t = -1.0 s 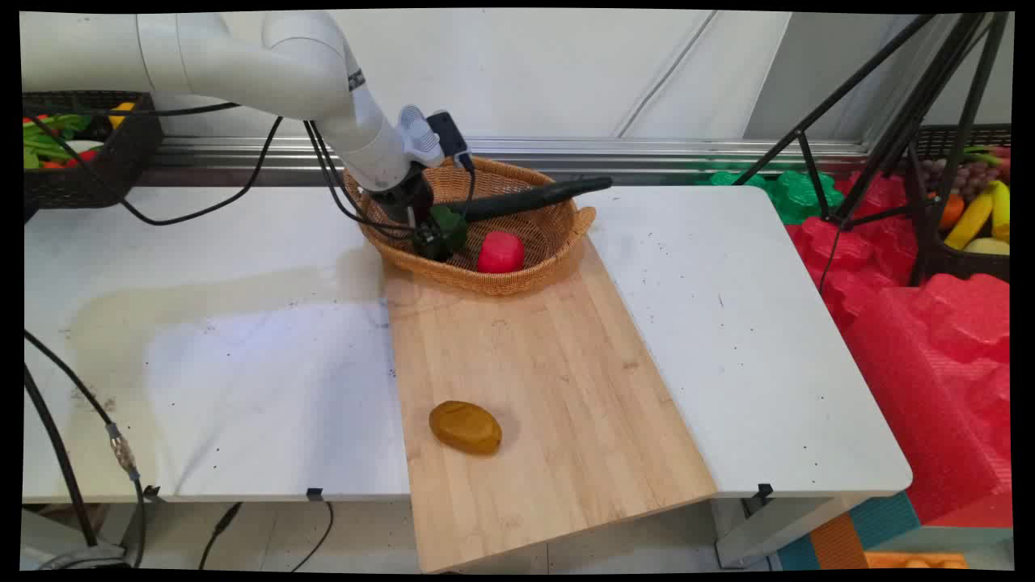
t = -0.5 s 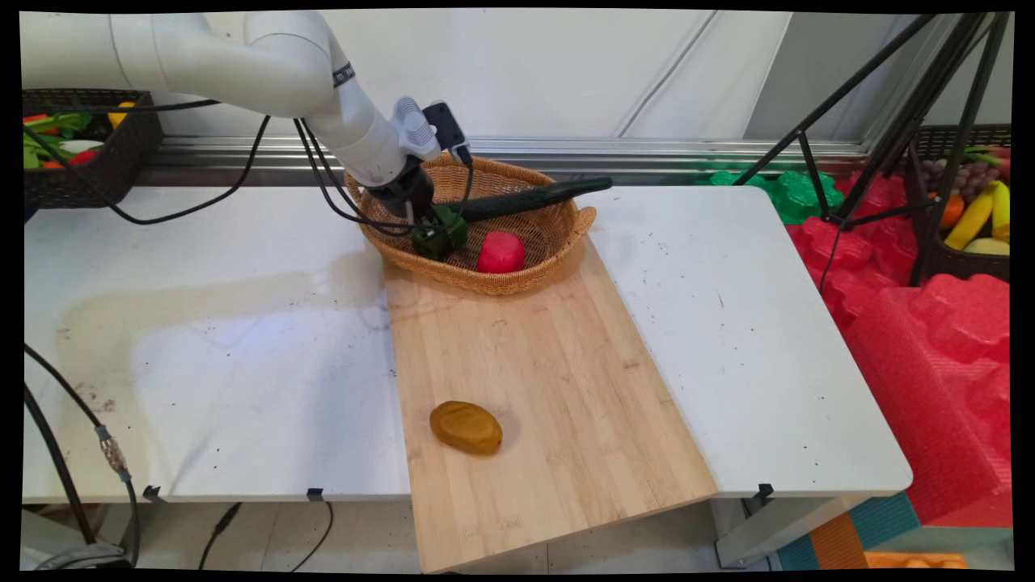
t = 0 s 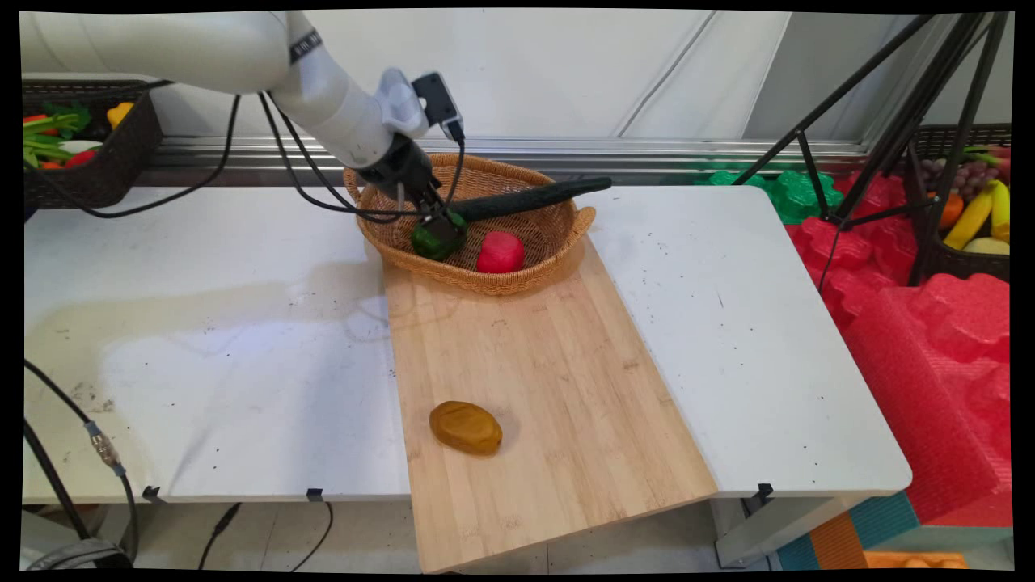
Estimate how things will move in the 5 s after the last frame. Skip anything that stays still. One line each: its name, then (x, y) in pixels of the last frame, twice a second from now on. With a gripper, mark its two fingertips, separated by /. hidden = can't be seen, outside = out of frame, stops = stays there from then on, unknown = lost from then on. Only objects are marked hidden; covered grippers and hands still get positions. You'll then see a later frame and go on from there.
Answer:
brown potato: (466, 427) (466, 427) (466, 427) (466, 427) (466, 427) (466, 427) (466, 427) (466, 427) (466, 427) (463, 430) (475, 379)
black robot gripper: (453, 238)/(443, 196) (463, 213)/(446, 162) (440, 228)/(434, 167) (403, 280)/(405, 206) (383, 352)/(403, 268) (415, 403)/(437, 317) (448, 430)/(465, 348) (449, 448)/(465, 372) (448, 462)/(464, 389) (448, 452)/(457, 409) (458, 403)/(463, 363)

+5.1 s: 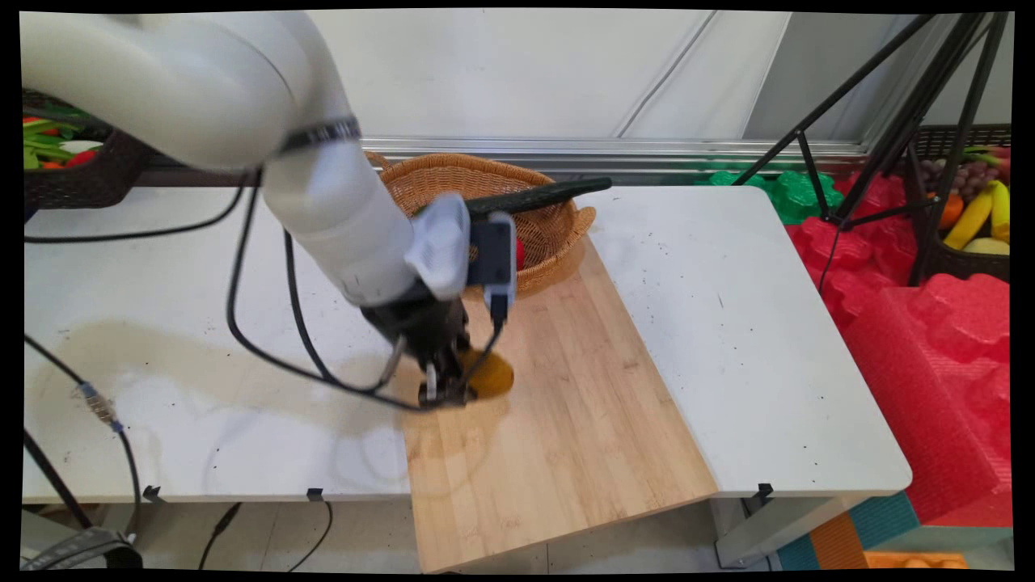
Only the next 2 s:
brown potato: (477, 372) (481, 243) (475, 162) (463, 133) (454, 144)
black robot gripper: (459, 396)/(464, 356) (475, 265)/(469, 228) (483, 178)/(466, 150) (478, 143)/(455, 124) (471, 152)/(446, 136)

